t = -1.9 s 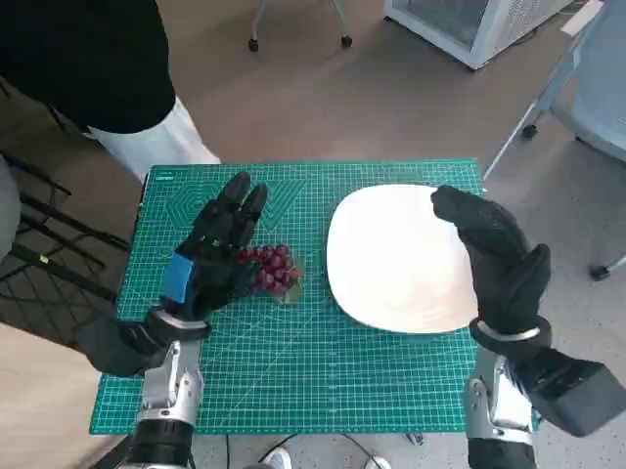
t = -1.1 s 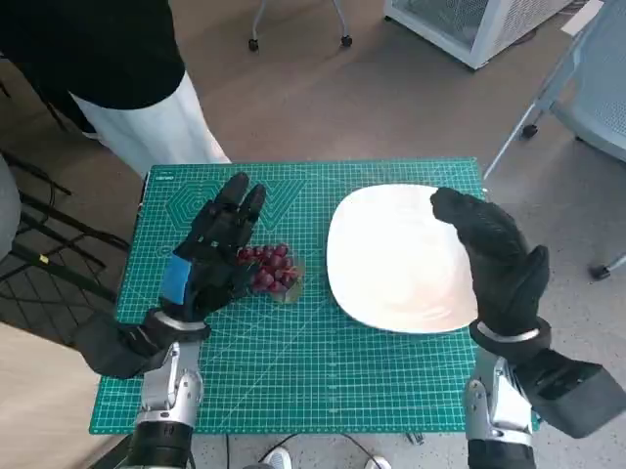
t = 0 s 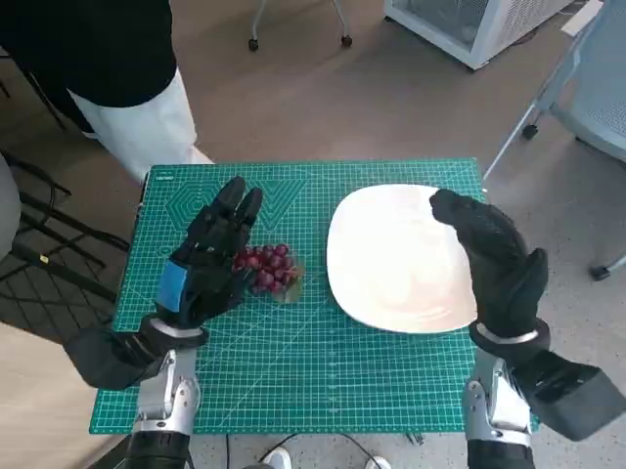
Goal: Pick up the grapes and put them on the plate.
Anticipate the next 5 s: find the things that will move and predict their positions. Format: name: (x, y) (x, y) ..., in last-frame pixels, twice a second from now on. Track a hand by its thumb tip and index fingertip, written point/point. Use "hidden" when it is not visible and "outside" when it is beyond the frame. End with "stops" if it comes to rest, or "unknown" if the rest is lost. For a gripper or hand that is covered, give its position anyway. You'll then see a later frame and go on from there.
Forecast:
bunch of red grapes: (260, 271) (260, 271) (260, 271) (260, 271) (260, 271) (260, 270) (258, 267) (255, 263) (252, 259) (248, 253) (247, 253)
left robot hand: (250, 272)/(257, 191) (258, 289)/(255, 189) (259, 290)/(260, 200) (260, 290)/(265, 212) (265, 287)/(274, 218) (269, 283)/(281, 219) (270, 278)/(285, 225) (268, 274)/(286, 223) (266, 269)/(288, 220) (264, 265)/(288, 219) (264, 265)/(287, 220)

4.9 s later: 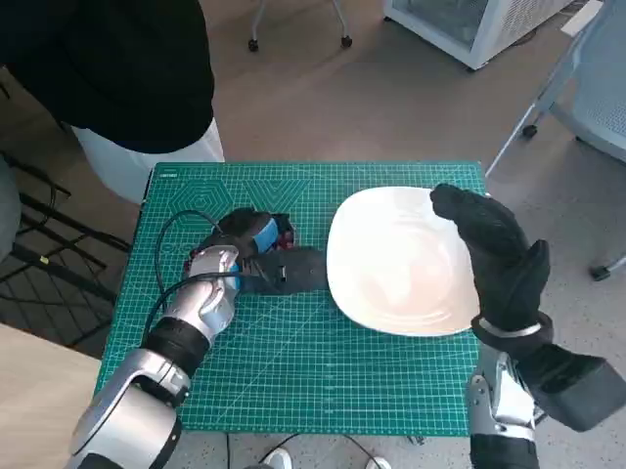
bunch of red grapes: (247, 253) (246, 253) (245, 252) (245, 245) (248, 233) (251, 227) (280, 220) (335, 209) (375, 205) (388, 208) (390, 216)
left robot hand: (264, 265)/(288, 220) (262, 265)/(287, 221) (261, 264)/(284, 224) (259, 259)/(284, 214) (252, 252)/(287, 201) (249, 249)/(291, 194) (275, 244)/(321, 188) (330, 231)/(381, 178) (370, 226)/(427, 178) (386, 230)/(443, 185) (392, 234)/(446, 193)
right robot hand: (542, 242)/(436, 191) (541, 237)/(435, 188) (540, 237)/(434, 188) (540, 237)/(434, 188) (540, 236)/(434, 186) (540, 235)/(433, 186) (545, 236)/(436, 185) (561, 244)/(451, 189) (578, 257)/(466, 197) (587, 264)/(475, 201) (588, 265)/(477, 201)

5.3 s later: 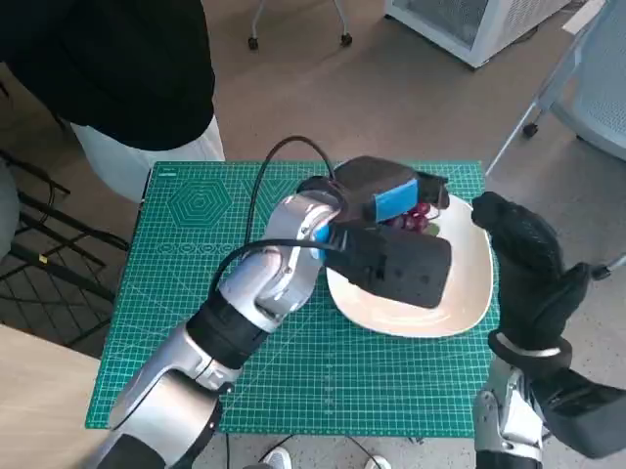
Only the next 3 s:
bunch of red grapes: (387, 223) (389, 262) (390, 270) stops
left robot hand: (394, 237)/(445, 198) (392, 243)/(443, 189) (386, 227)/(413, 154) (293, 215)/(315, 130) (233, 258)/(250, 153) (223, 278)/(239, 168) (230, 284)/(246, 172)
right robot hand: (585, 265)/(476, 201) (580, 261)/(472, 197) (572, 259)/(466, 197) (563, 255)/(457, 197) (561, 251)/(453, 195) (557, 248)/(449, 193) (552, 246)/(444, 192)

